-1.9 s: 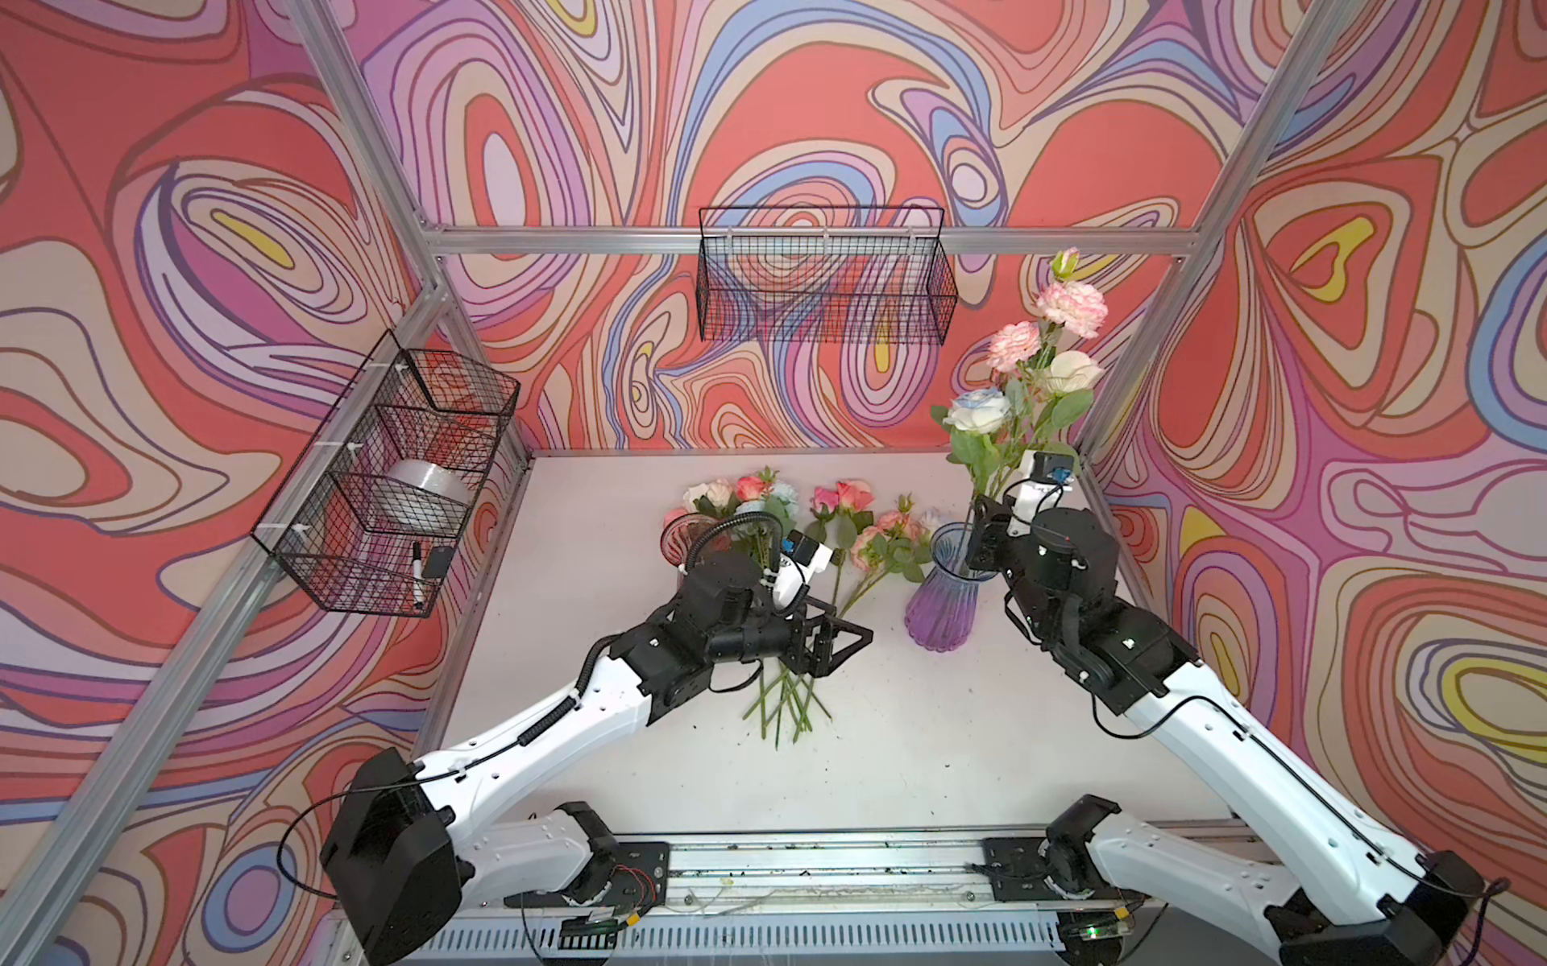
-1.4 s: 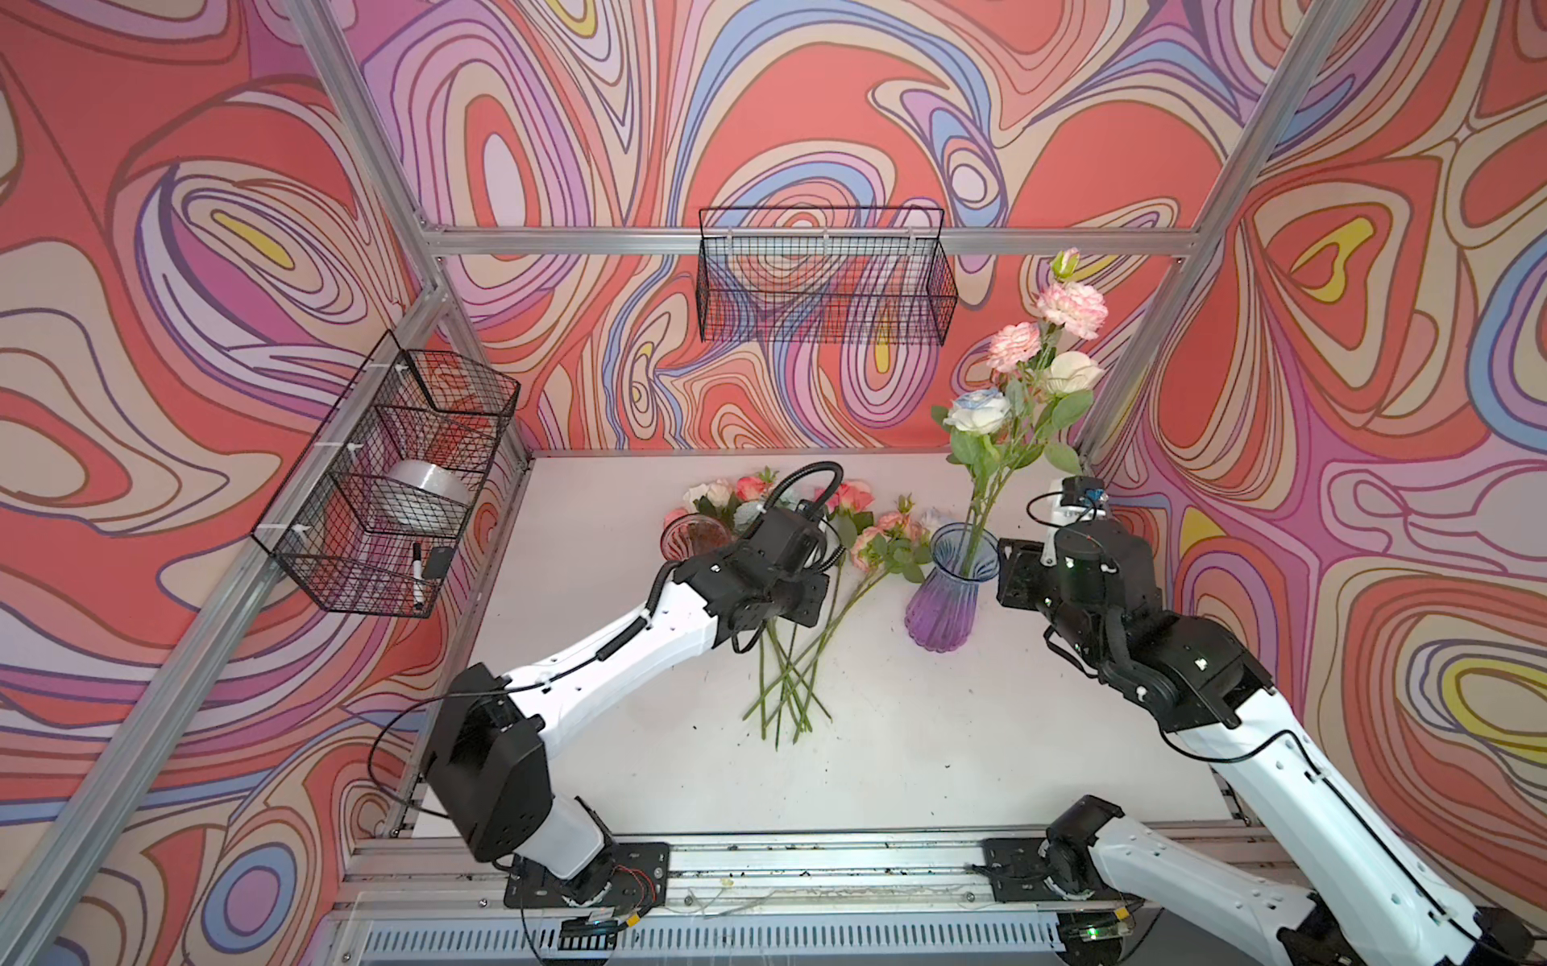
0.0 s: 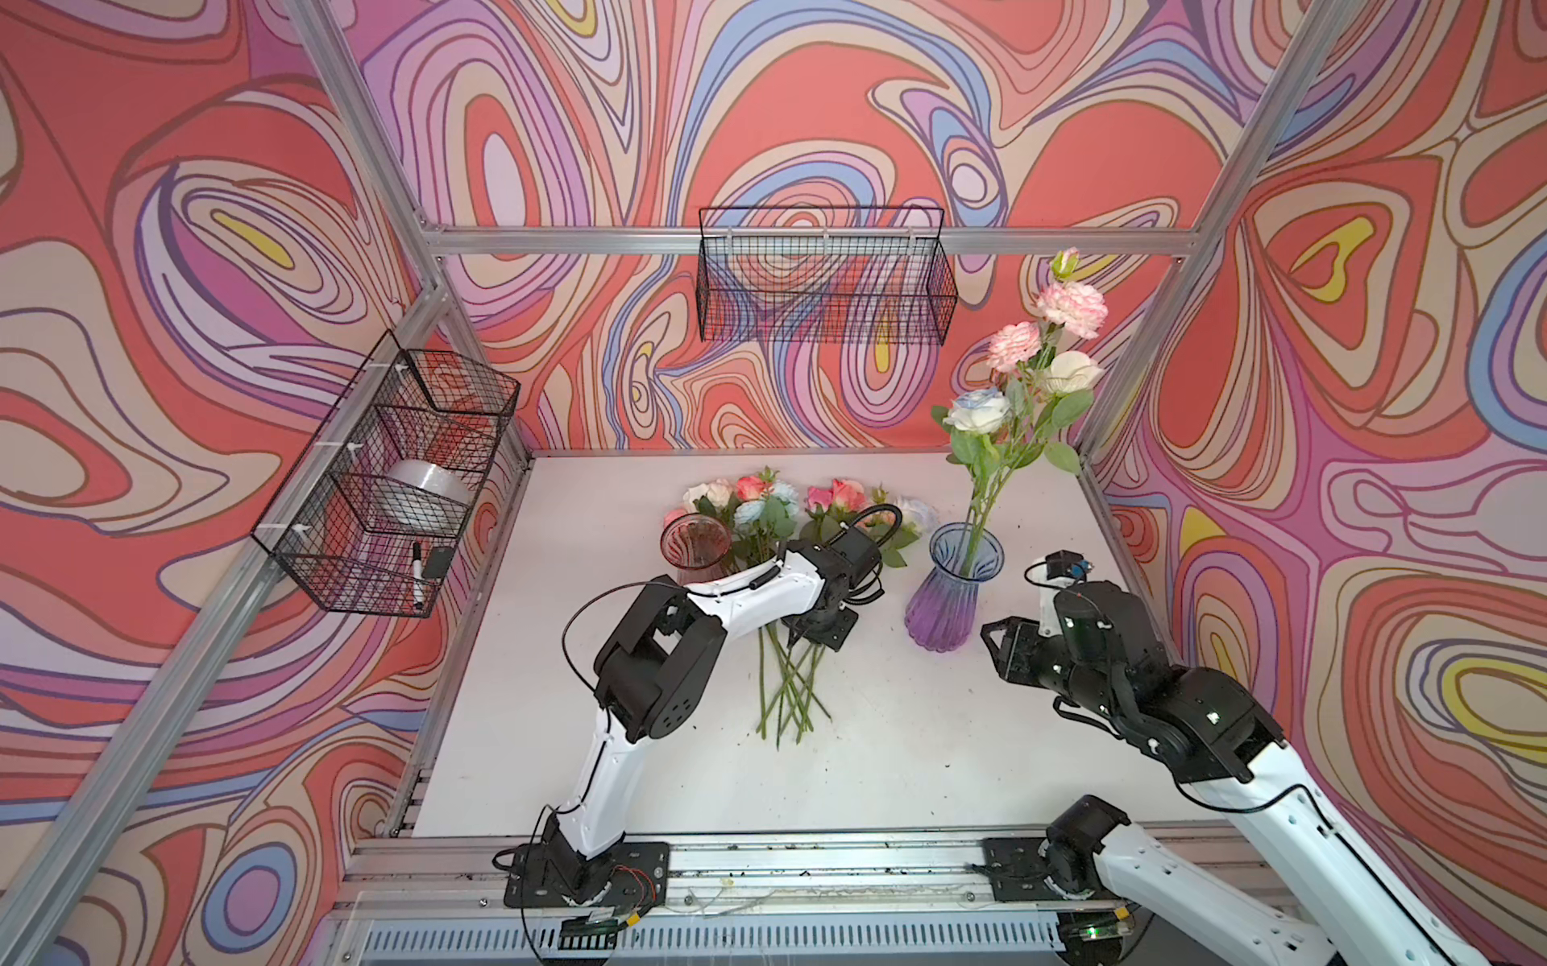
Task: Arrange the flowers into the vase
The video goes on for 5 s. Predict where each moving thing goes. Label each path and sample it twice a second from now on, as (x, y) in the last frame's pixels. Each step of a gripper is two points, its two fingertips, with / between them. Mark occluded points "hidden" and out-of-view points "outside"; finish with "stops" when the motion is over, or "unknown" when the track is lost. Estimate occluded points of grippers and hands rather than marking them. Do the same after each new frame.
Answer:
large pale blue-white rose: (868, 580) (875, 512) (885, 471) (898, 441) (910, 450) (908, 443) (968, 350) (1005, 317) (983, 410) (943, 458) (923, 469)
robot's left gripper: (820, 634)/(822, 635) (833, 590)/(835, 590) (837, 608)/(839, 609) (873, 562)/(876, 564) (879, 573)/(881, 575) (849, 559)/(890, 582) (772, 565)/(819, 588) (753, 576)/(802, 598) (757, 585)/(806, 606) (760, 590)/(808, 609) (769, 596)/(811, 607)
robot's right gripper: (984, 630)/(1004, 633) (978, 617)/(997, 621) (958, 584)/(979, 584) (913, 529)/(932, 525) (877, 511)/(882, 511) (867, 506)/(867, 506) (931, 419)/(931, 419) (970, 390)/(970, 390) (956, 463)/(956, 463) (957, 482)/(971, 483) (989, 489)/(1004, 490)

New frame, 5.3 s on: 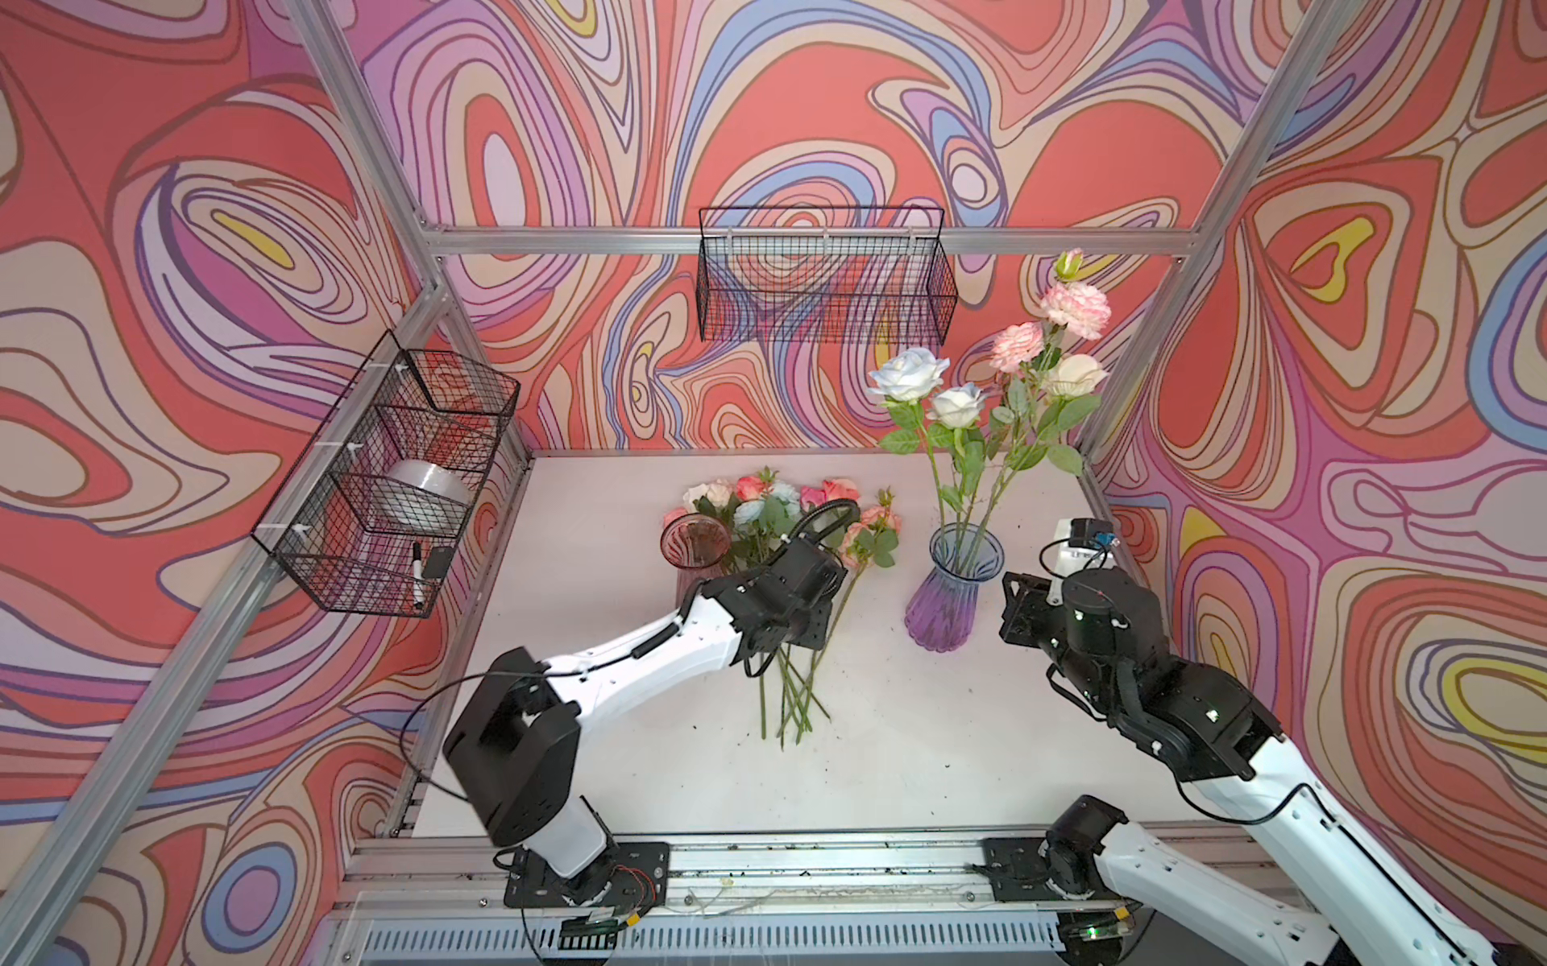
peach multi-bloom flower stem: (848, 580) (848, 580) (853, 582) (833, 561) (805, 525) (822, 469) (850, 473) (847, 469) (922, 385) (1061, 302) (1101, 307)
robot's left gripper: (793, 611)/(823, 618) (817, 634)/(838, 643) (831, 639)/(834, 640) (835, 610)/(838, 610) (786, 613)/(789, 613) (821, 598)/(823, 599) (828, 604)/(830, 605) (821, 601)/(827, 605) (760, 588)/(800, 604) (743, 597)/(785, 612) (746, 599)/(789, 613)
robot's right gripper: (1007, 576)/(1017, 578) (1010, 607)/(1023, 610) (1016, 610)/(1030, 613) (1014, 611)/(1028, 614) (959, 595)/(978, 598) (866, 563)/(882, 560) (820, 555)/(830, 551) (812, 549)/(812, 549) (846, 489)/(846, 489) (1014, 407)/(1014, 407) (1043, 395)/(1043, 395)

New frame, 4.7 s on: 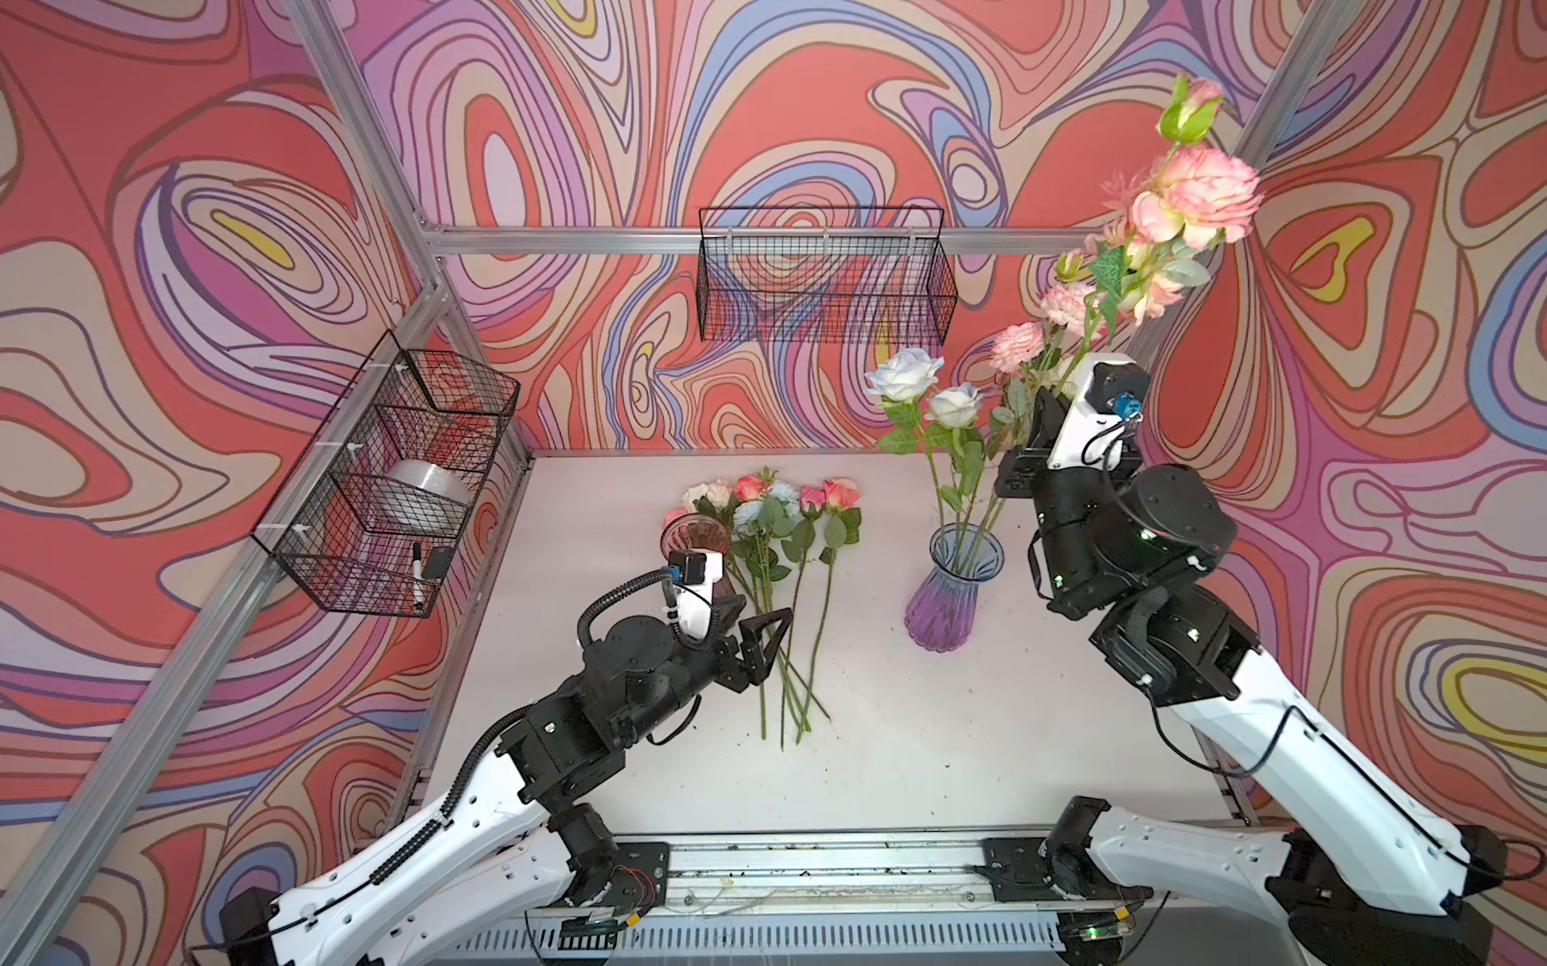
peach multi-bloom flower stem: (1129, 275) (1083, 328) (1040, 413) (1044, 443) (1044, 478) stops
robot's left gripper: (746, 599)/(789, 613) (746, 599)/(789, 613) (751, 601)/(794, 615) (756, 601)/(799, 614) (758, 602)/(801, 614) (760, 605)/(804, 614) (775, 603)/(817, 606) (792, 604)/(822, 609) (788, 645)/(812, 651) (791, 665)/(815, 671) (820, 655)/(847, 661)
robot's right gripper: (1043, 391)/(1043, 391) (1022, 414)/(1022, 414) (991, 479)/(991, 479) (987, 497)/(992, 498) (982, 509)/(996, 511) (998, 524)/(1013, 526) (1003, 587)/(1013, 589) stops

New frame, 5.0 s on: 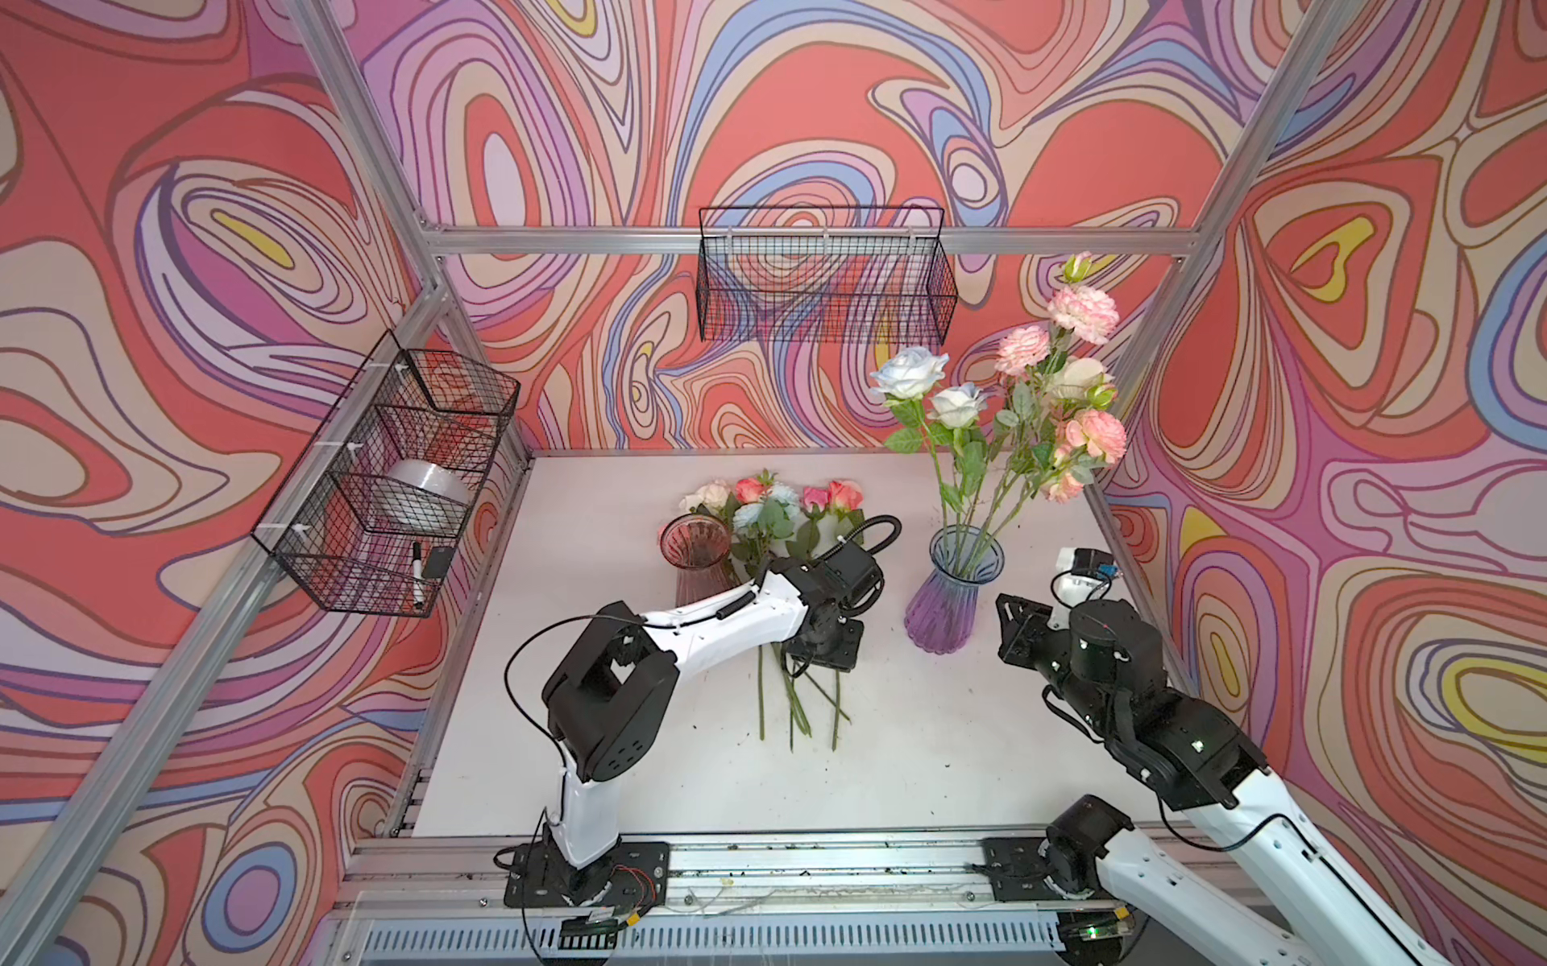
coral rose: (844, 580) (844, 580) (871, 574) (832, 508) (782, 442) (803, 431) (811, 417) (891, 366) (1097, 261) (1047, 324) (1015, 410)
robot's left gripper: (820, 655)/(847, 661) (835, 682)/(848, 684) (842, 679)/(844, 679) (809, 640)/(812, 640) (781, 615)/(783, 616) (808, 626)/(810, 627) (803, 625)/(805, 626) (734, 610)/(779, 632) (715, 619)/(762, 639) stops
robot's right gripper: (1000, 598)/(1008, 600) (1003, 598)/(1011, 601) (1011, 590)/(1020, 593) (995, 576)/(1006, 579) (919, 530)/(936, 527) (797, 546)/(819, 536) (793, 515)/(793, 515) (853, 471)/(853, 471) (1045, 394)/(1045, 394) (1021, 428)/(1021, 428) (999, 486)/(999, 487)

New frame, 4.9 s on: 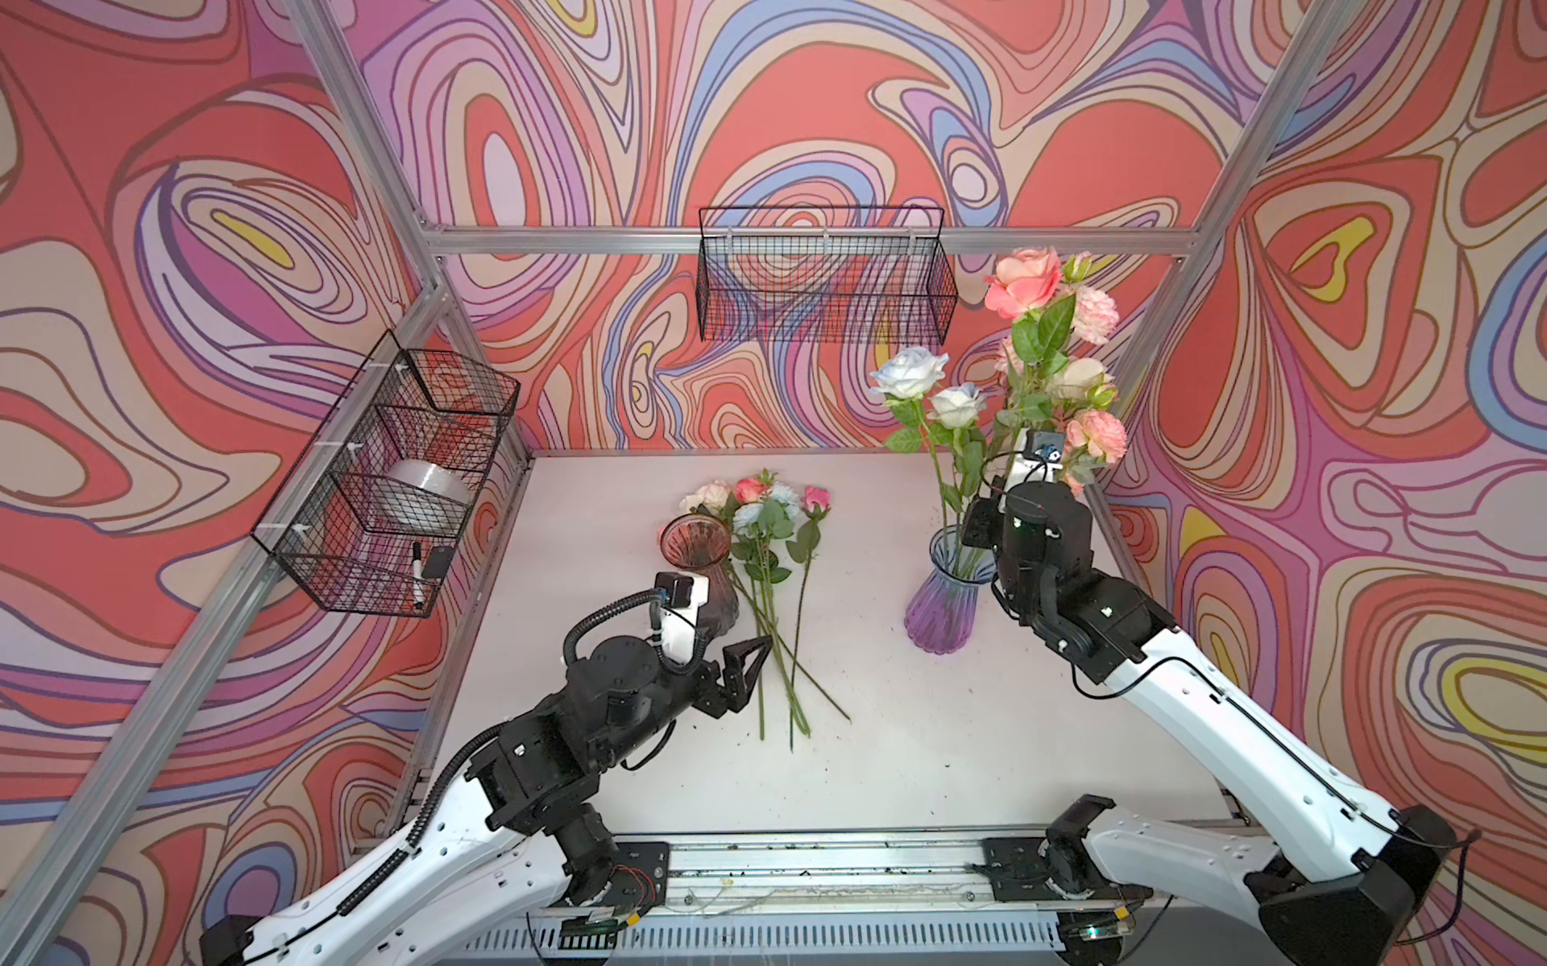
coral rose: (1008, 394) (1044, 473) (1042, 473) (1064, 512) (1080, 537) (1091, 549) stops
robot's left gripper: (722, 622)/(770, 640) (726, 626)/(774, 644) (729, 624)/(777, 641) (744, 623)/(791, 641) (753, 616)/(800, 633) (751, 609)/(800, 625) (746, 597)/(795, 613) (727, 599)/(774, 609) (652, 618)/(692, 612) (622, 649)/(665, 639) (632, 653)/(678, 646)
robot's right gripper: (997, 480)/(997, 480) (991, 493)/(1002, 494) (979, 501)/(1007, 504) (990, 529)/(1027, 532) (1008, 543)/(1054, 547) (1042, 527)/(1094, 534) (953, 516)/(985, 516) (852, 511)/(878, 506) (801, 582)/(808, 580) (771, 605)/(786, 604) (772, 601)/(779, 601)

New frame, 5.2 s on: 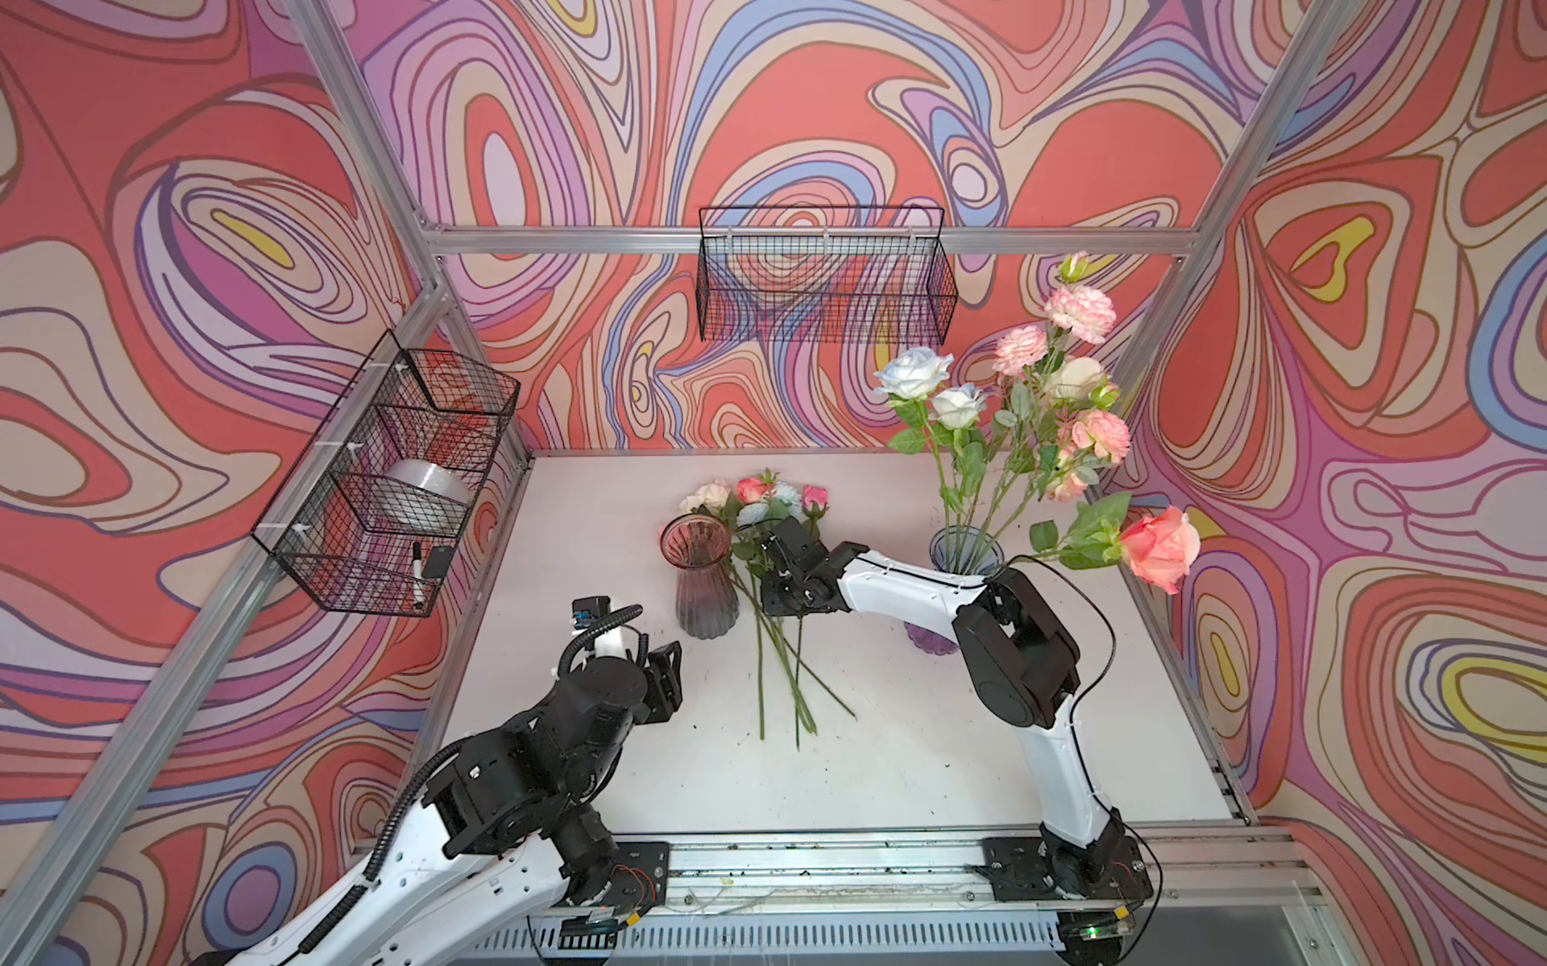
light blue multi-bloom flower stem: (776, 575) (776, 575) (777, 573) (785, 529) (784, 484) (757, 493) (757, 488) (758, 491) (758, 499) (720, 432) (682, 362)
robot's left gripper: (633, 653)/(678, 647) (633, 653)/(679, 647) (635, 653)/(681, 647) (636, 652)/(683, 647) (672, 621)/(725, 623) (724, 567)/(763, 561) (759, 553)/(773, 550) (762, 549)/(765, 548) (763, 546)/(771, 545) (752, 525)/(754, 525) (685, 402)/(689, 403)
robot's right gripper: (775, 600)/(775, 600) (768, 584)/(783, 585) (773, 603)/(778, 603) (782, 593)/(783, 593) (784, 539)/(784, 539) (763, 564)/(763, 564) (757, 567)/(757, 567) (760, 564)/(760, 564) (757, 580)/(757, 580) (753, 577)/(771, 572) (785, 575)/(806, 570)

